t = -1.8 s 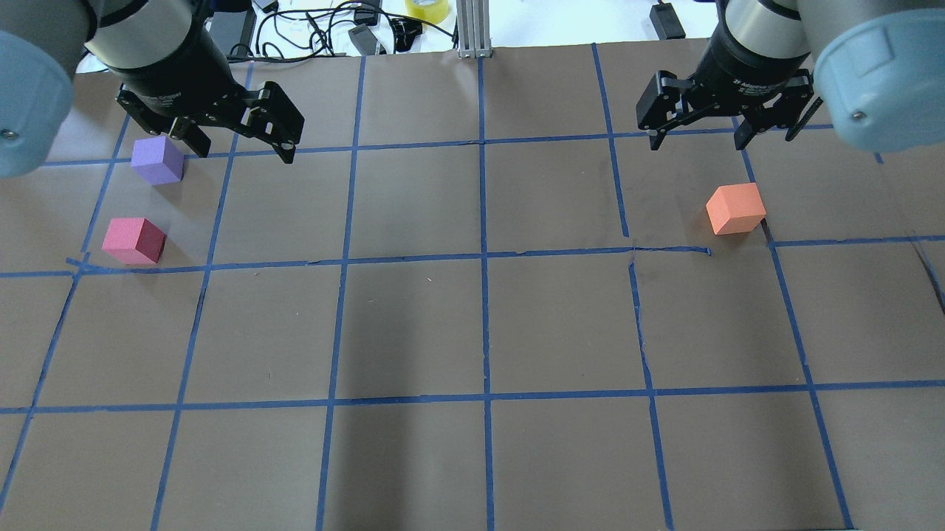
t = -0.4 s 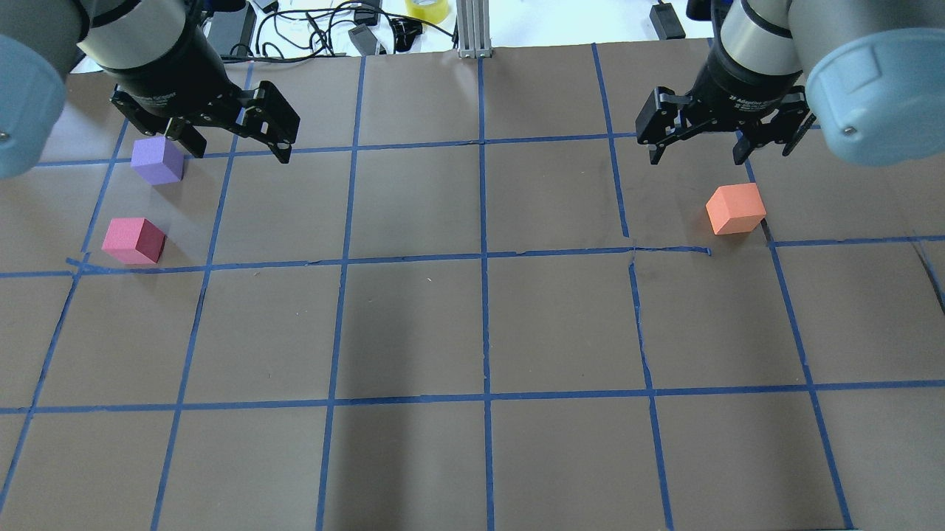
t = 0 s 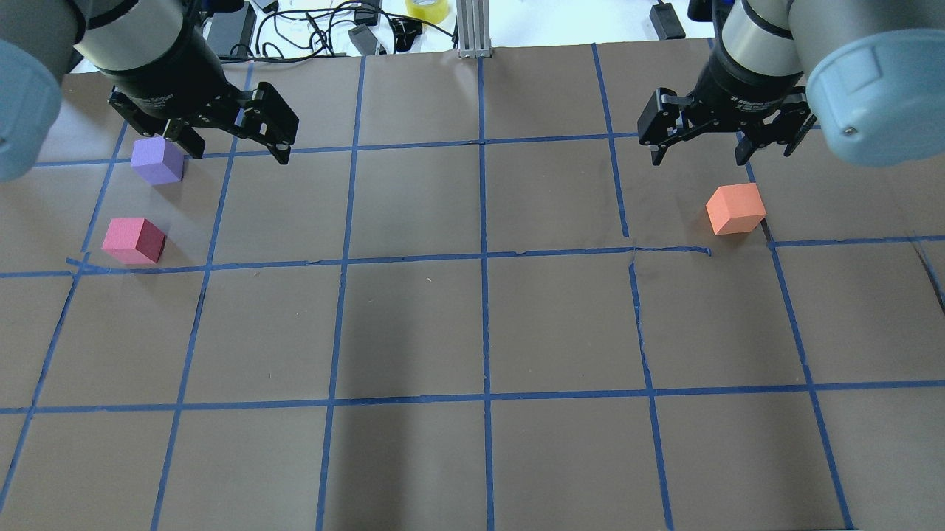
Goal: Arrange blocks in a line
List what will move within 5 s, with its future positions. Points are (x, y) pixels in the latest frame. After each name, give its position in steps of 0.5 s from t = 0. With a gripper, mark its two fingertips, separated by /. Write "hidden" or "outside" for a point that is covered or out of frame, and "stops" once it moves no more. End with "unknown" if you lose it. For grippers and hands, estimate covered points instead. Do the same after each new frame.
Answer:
orange block: (735, 209) (735, 209) (735, 209) (735, 209) (735, 209) (735, 209) (737, 209) (705, 184) (648, 167) (550, 177) (493, 191)
robot's right gripper: (658, 158)/(735, 158) (680, 157)/(755, 157) (731, 162)/(801, 161) (724, 176)/(782, 169) (726, 196)/(777, 186) (722, 205)/(771, 196) (721, 210)/(762, 204) (718, 183)/(751, 181) (632, 161)/(667, 161) (529, 175)/(563, 177) (471, 192)/(503, 195)

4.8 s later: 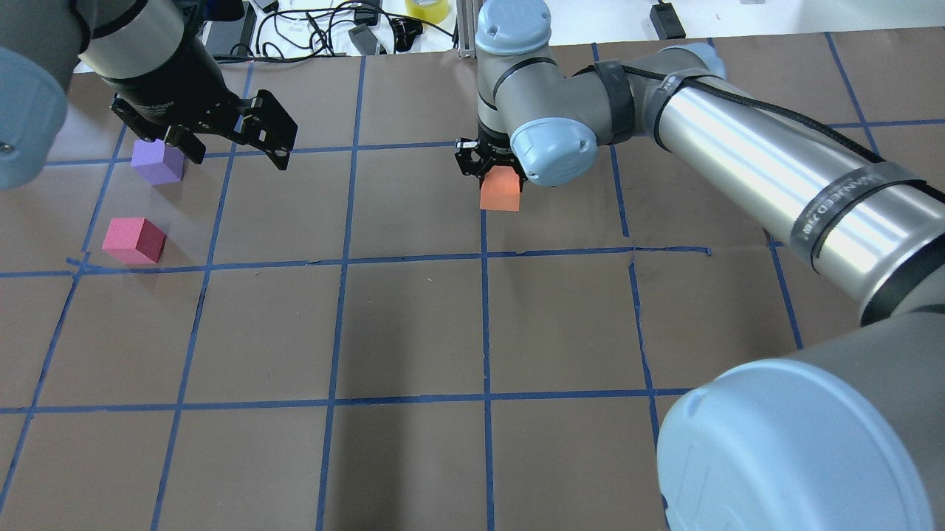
orange block: (501, 187) (481, 197) (461, 208) (452, 212) (453, 212) (453, 212) (453, 212) (453, 212) (453, 212) (453, 212) (437, 202)
robot's left gripper: (206, 158)/(283, 163) (209, 159)/(285, 164) (208, 162)/(283, 167) (210, 159)/(286, 162) (210, 161)/(286, 165) (218, 164)/(293, 168) (230, 161)/(303, 163) (319, 168)/(383, 168) (403, 189)/(458, 191) (427, 206)/(478, 206) (434, 218)/(474, 218)
robot's right gripper: (486, 185)/(520, 188) (449, 204)/(480, 208) (441, 211)/(472, 216) (430, 194)/(481, 203) (474, 140)/(531, 147) (578, 121)/(643, 123) (668, 106)/(738, 109) (696, 107)/(772, 107) (677, 118)/(753, 114) (667, 123)/(744, 121) (652, 128)/(728, 130)

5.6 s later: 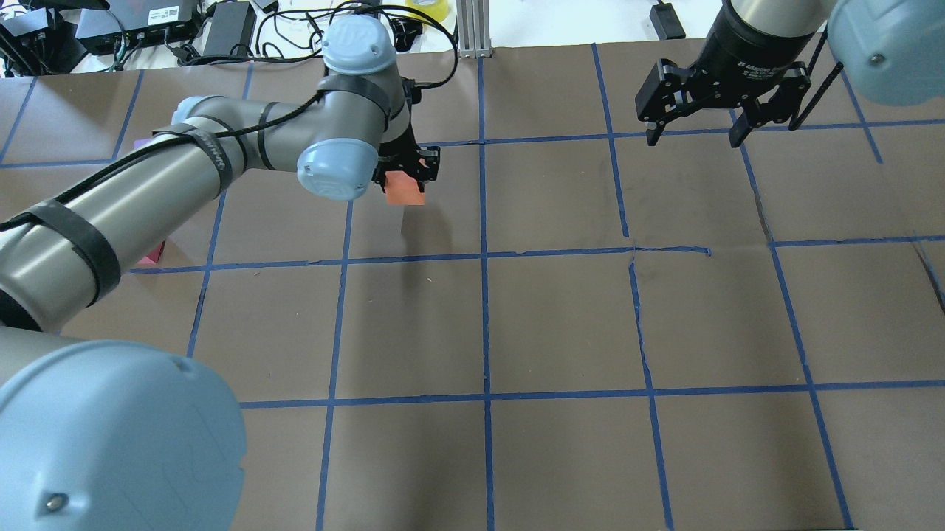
orange block: (405, 183) (309, 178) (218, 173) (166, 175) (135, 178) (132, 183) (137, 194) (149, 202) stops
robot's left gripper: (389, 188)/(418, 187) (285, 170)/(313, 165) (200, 177)/(229, 174) (138, 184)/(167, 183) (116, 177)/(143, 178) (114, 190)/(140, 190) (122, 203)/(147, 202) (127, 207)/(157, 205) (108, 202)/(155, 201) (111, 179)/(163, 181) (193, 146)/(253, 152)

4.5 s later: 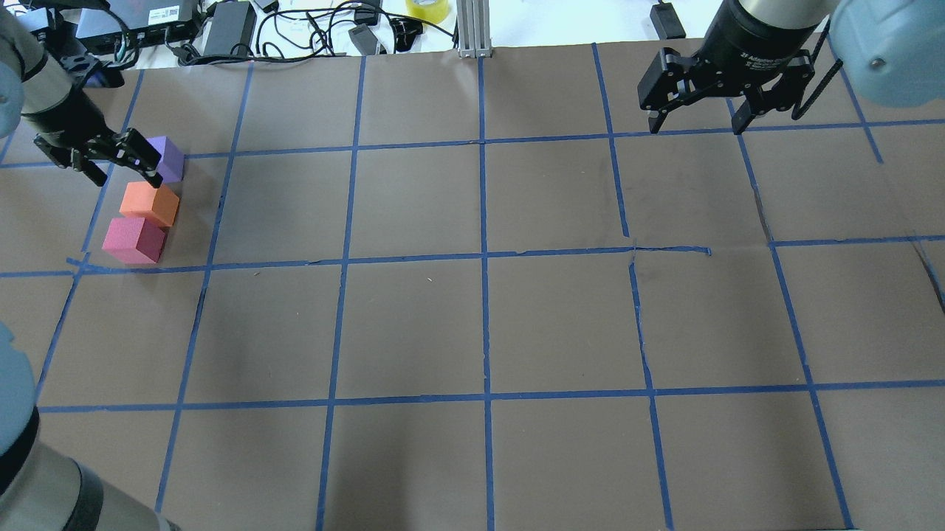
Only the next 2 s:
robot's left gripper: (116, 176)/(169, 177) (199, 145)/(259, 152) (245, 153)/(311, 162) (238, 161)/(307, 170) (234, 167)/(305, 177)
robot's right gripper: (655, 127)/(732, 128) (655, 128)/(731, 129) (657, 131)/(734, 133) (673, 135)/(752, 133) (673, 142)/(752, 140)

